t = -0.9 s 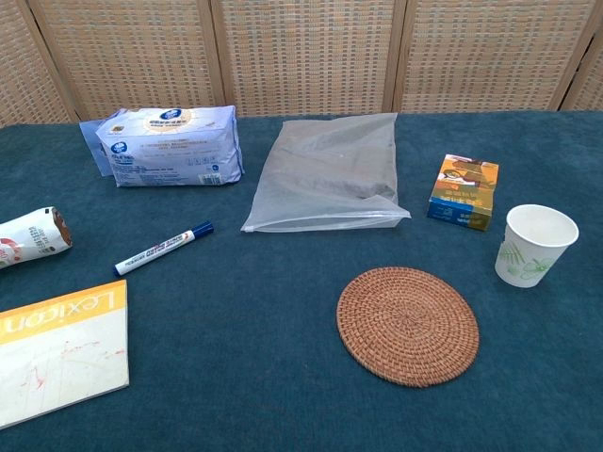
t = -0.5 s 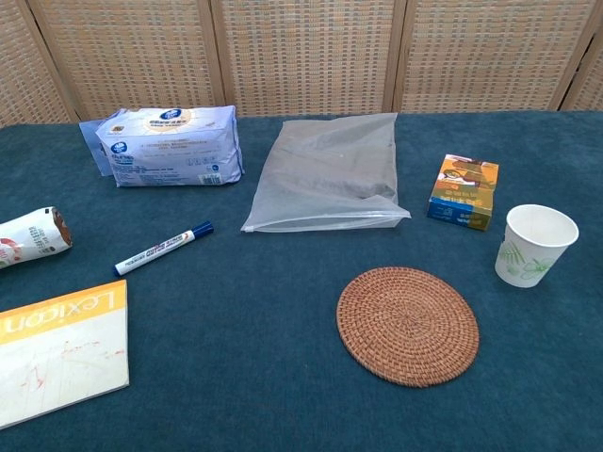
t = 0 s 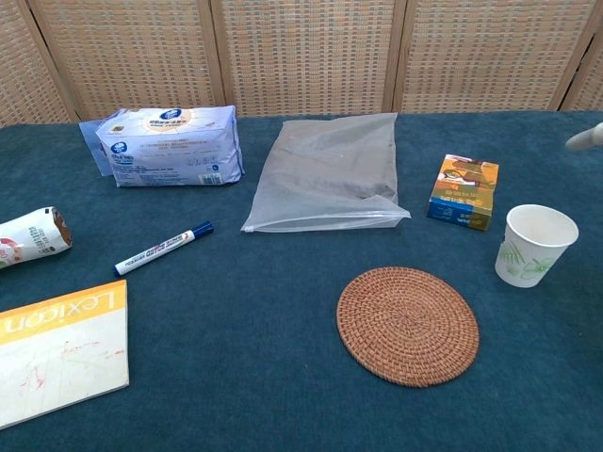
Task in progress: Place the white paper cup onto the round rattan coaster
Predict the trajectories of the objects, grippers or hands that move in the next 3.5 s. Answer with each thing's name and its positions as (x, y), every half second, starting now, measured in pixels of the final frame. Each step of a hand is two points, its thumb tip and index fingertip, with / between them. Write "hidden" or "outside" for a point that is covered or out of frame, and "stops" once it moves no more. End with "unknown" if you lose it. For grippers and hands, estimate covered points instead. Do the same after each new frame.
white paper cup: (534, 246) (535, 245) (541, 241) (482, 250) (424, 279) (405, 289) (394, 295) (394, 295)
five-fingered robot hand: (601, 243)/(567, 145) (547, 272)/(490, 197) (534, 257)/(507, 218) (484, 269)/(444, 228) (426, 300)/(385, 263) (421, 307)/(345, 240) (459, 272)/(365, 173) (521, 213)/(432, 92)

